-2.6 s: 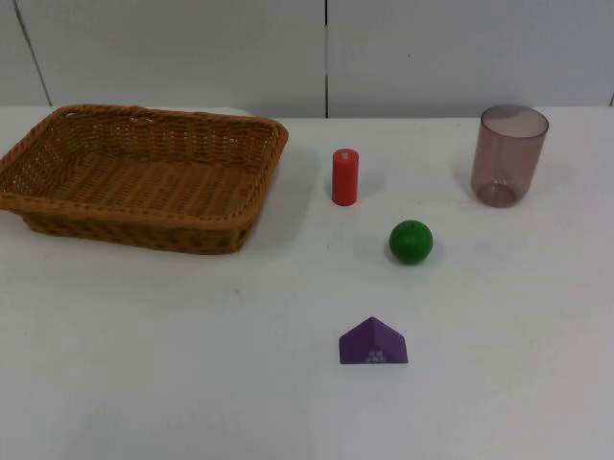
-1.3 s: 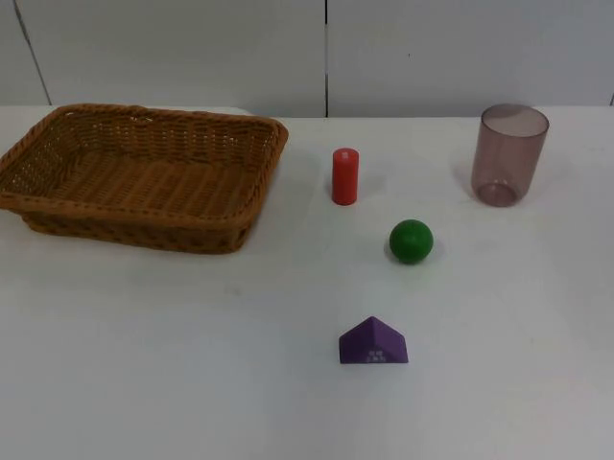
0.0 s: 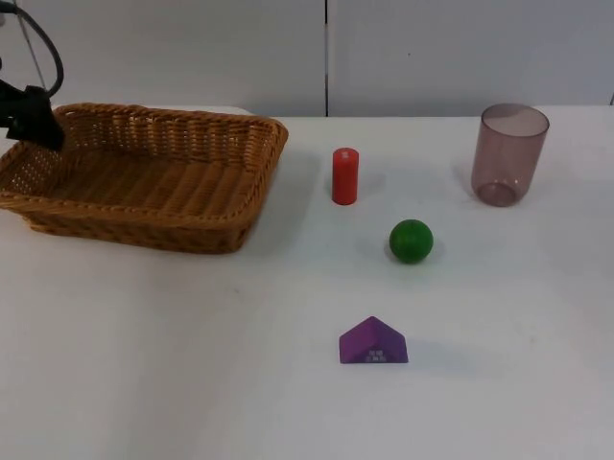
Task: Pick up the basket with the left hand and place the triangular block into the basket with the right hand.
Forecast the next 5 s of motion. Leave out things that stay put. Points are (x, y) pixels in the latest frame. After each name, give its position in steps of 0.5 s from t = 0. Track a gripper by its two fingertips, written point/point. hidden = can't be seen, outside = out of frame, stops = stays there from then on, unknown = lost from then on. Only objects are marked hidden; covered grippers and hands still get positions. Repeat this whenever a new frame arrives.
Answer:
brown wicker basket: (143, 177) (143, 177) (143, 177) (140, 177) (136, 175) (138, 160) (141, 154) (210, 84) (242, 27) (223, 16) (203, 4)
robot's left gripper: outside/(49, 137) outside/(48, 151) outside/(55, 159) (8, 164)/(55, 168) (26, 174)/(37, 173) (16, 149)/(26, 146) outside (35, 98)/(48, 91) (38, 56)/(52, 47) (14, 25)/(27, 15) (10, 27)/(23, 17)

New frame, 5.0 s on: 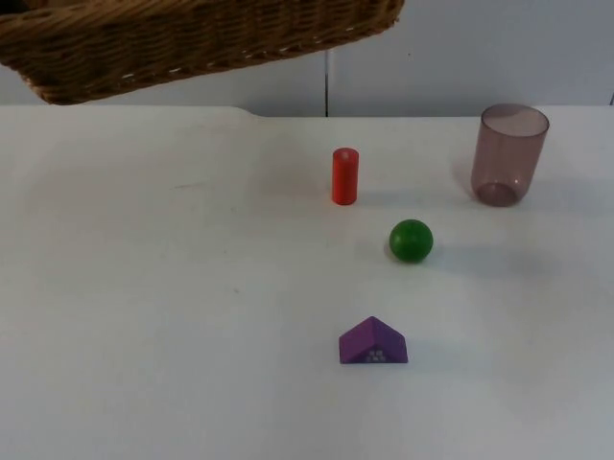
brown wicker basket: (203, 4) (206, 7) (210, 10) (215, 16) (217, 18) (217, 18) (217, 18) (220, 21) (248, 29) (314, 56) (365, 78)
purple triangular block: (373, 343) (373, 343) (373, 343) (373, 343) (373, 343) (372, 346) (370, 353) (403, 351) (517, 152) (514, 9) (437, 24)
robot's left gripper: (10, 27)/(23, 17) (10, 28)/(23, 18) (10, 29)/(24, 19) (10, 36)/(24, 26) (10, 36)/(24, 26) (10, 36)/(24, 26) (10, 36)/(24, 26) (11, 40)/(25, 30) (34, 46)/(48, 37) (116, 69)/(130, 60) (162, 84)/(177, 77)
robot's right gripper: outside (464, 390)/(473, 302) (395, 375)/(401, 297) (404, 389)/(397, 317) (395, 385)/(391, 313) (389, 386)/(388, 316) (380, 365)/(380, 339) (412, 362)/(423, 338) (536, 168)/(567, 153) outside (394, 38)/(429, 25)

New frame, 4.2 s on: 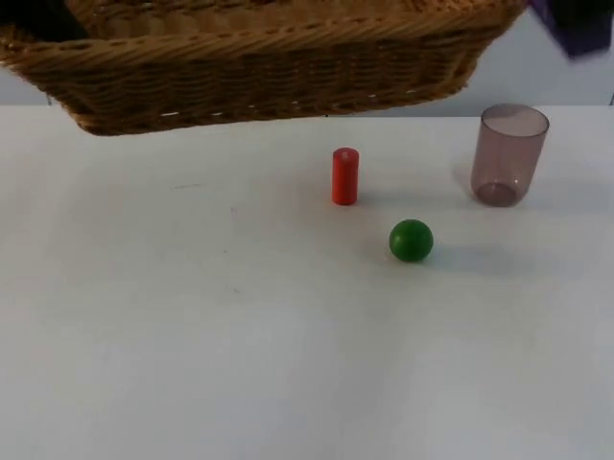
brown wicker basket: (264, 32) (348, 72) (365, 76) (366, 75) (362, 79) (361, 125) (360, 192) (358, 292) (352, 319) (330, 352) (325, 356)
purple triangular block: (570, 17) (476, 3) (415, 48) (405, 70) (404, 81) (402, 136) (397, 211) (394, 315) (387, 339) (366, 375) (362, 379)
robot's left gripper: (64, 48)/(79, 39) (155, 88)/(170, 81) (162, 84)/(177, 76) (162, 83)/(177, 75) (161, 84)/(176, 77) (161, 96)/(176, 89) (169, 176)/(183, 172) (187, 267)/(200, 265) (183, 308)/(196, 304) (172, 348)/(184, 344) (167, 362)/(179, 359)
robot's right gripper: outside outside (404, 58)/(439, 43) (402, 57)/(444, 41) (364, 8)/outside outside outside outside outside outside outside

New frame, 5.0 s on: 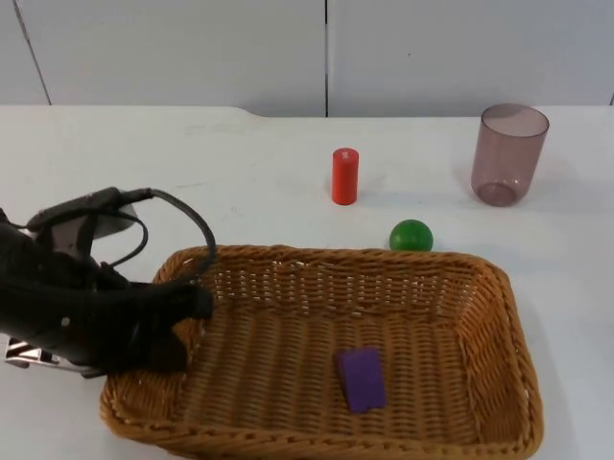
robot's left gripper: (167, 362)/(179, 359) (170, 367)/(182, 364) (126, 318)/(210, 294) outside/(103, 58) outside outside outside outside outside outside outside

